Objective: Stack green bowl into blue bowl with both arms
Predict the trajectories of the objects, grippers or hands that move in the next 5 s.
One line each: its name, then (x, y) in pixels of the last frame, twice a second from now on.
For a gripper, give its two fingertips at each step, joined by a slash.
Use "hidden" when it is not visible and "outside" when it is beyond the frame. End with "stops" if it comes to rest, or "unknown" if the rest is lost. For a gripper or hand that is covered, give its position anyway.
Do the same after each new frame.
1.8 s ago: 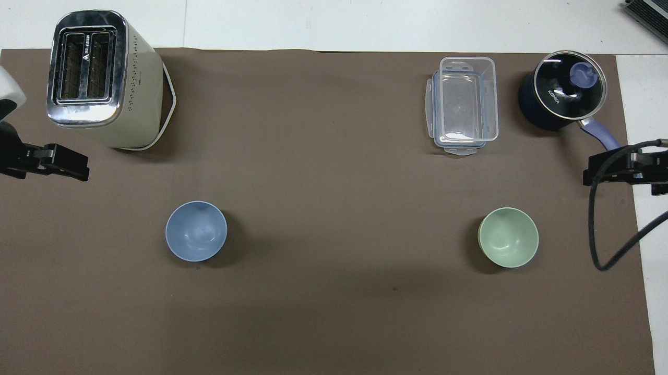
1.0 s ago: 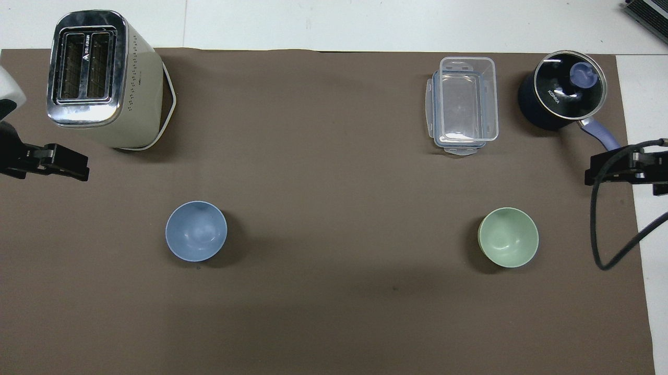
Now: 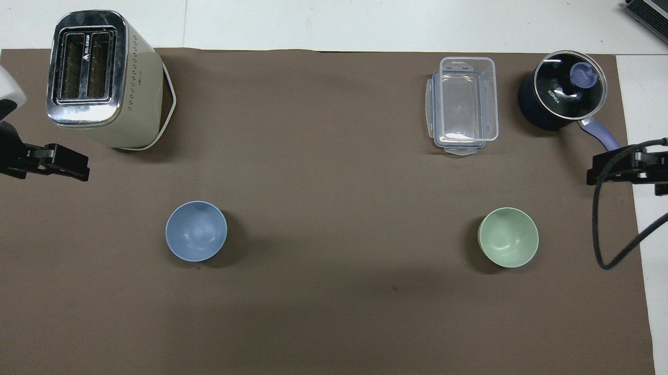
blue bowl: (196, 231) (196, 231) (196, 231) (196, 231) (196, 231) (196, 231) (201, 228) (206, 221) (227, 220) (282, 234) (324, 249)
robot's left gripper: (82, 173)/(22, 171) (101, 173)/(45, 172) (127, 187)/(78, 187) (152, 200)/(110, 200) (182, 219)/(144, 218) (197, 227)/(161, 226) (188, 226)/(182, 226) (180, 214)/(177, 214) (197, 213)/(194, 213) (264, 228)/(261, 228) (304, 244)/(301, 244)

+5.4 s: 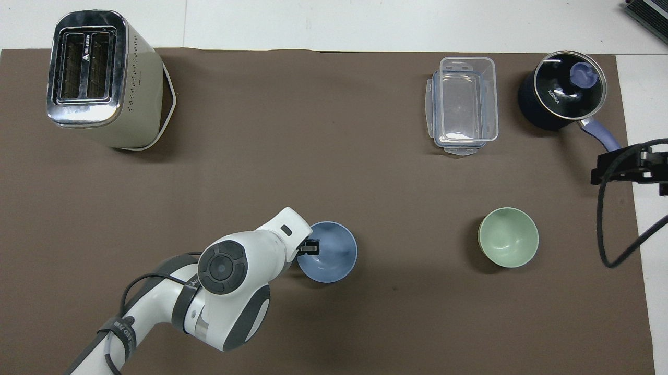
green bowl: (508, 237) (508, 237) (508, 237) (508, 237) (508, 237) (508, 237) (505, 239) (499, 241) (482, 240) (398, 243) (351, 255)
robot's left gripper: (311, 242)/(288, 242) (269, 211)/(231, 219) (185, 181)/(144, 186) (116, 174)/(64, 172) (81, 170)/(24, 169) stops
robot's right gripper: (662, 188)/(597, 177) (661, 184)/(596, 173) (651, 176)/(590, 171) (619, 186)/(569, 186) (570, 216)/(530, 219) (552, 226)/(516, 228) (536, 229)/(510, 234) (514, 238)/(511, 239) (502, 235)/(500, 236) (424, 241)/(421, 241) (372, 256)/(369, 256)

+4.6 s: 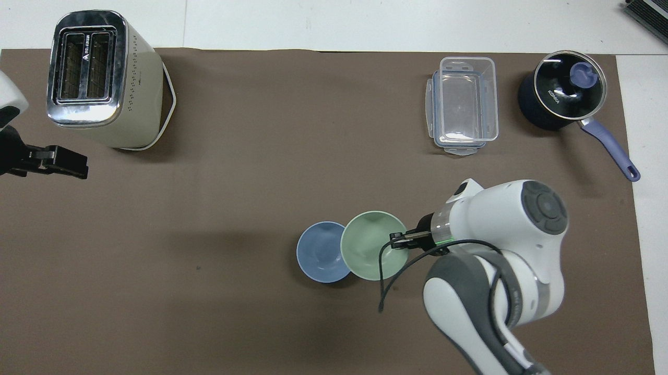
green bowl: (375, 245) (342, 258) (336, 254) (331, 251) (329, 252) (323, 248) (322, 248) (326, 249) stops
robot's right gripper: (400, 243)/(397, 243) (368, 256)/(365, 257) (359, 253)/(356, 253) (362, 251)/(351, 252) (364, 249)/(346, 249) (352, 247)/(351, 247) (352, 247)/(350, 247) (357, 245)/(355, 245) (363, 243)/(350, 244) (376, 237)/(342, 239) (469, 204)/(427, 206)

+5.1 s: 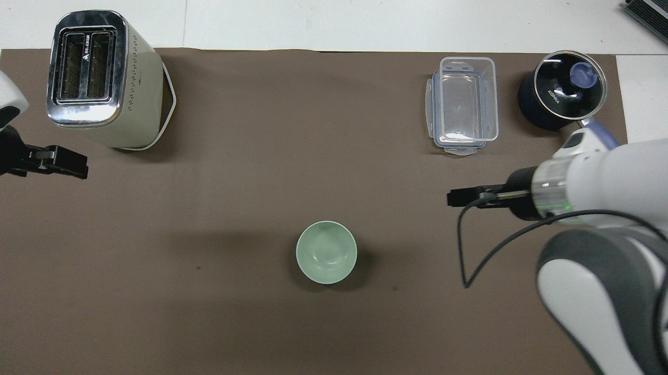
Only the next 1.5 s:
robot's right gripper: (489, 199)/(447, 200) (586, 172)/(534, 173) (629, 161)/(568, 154) (628, 189)/(566, 177)

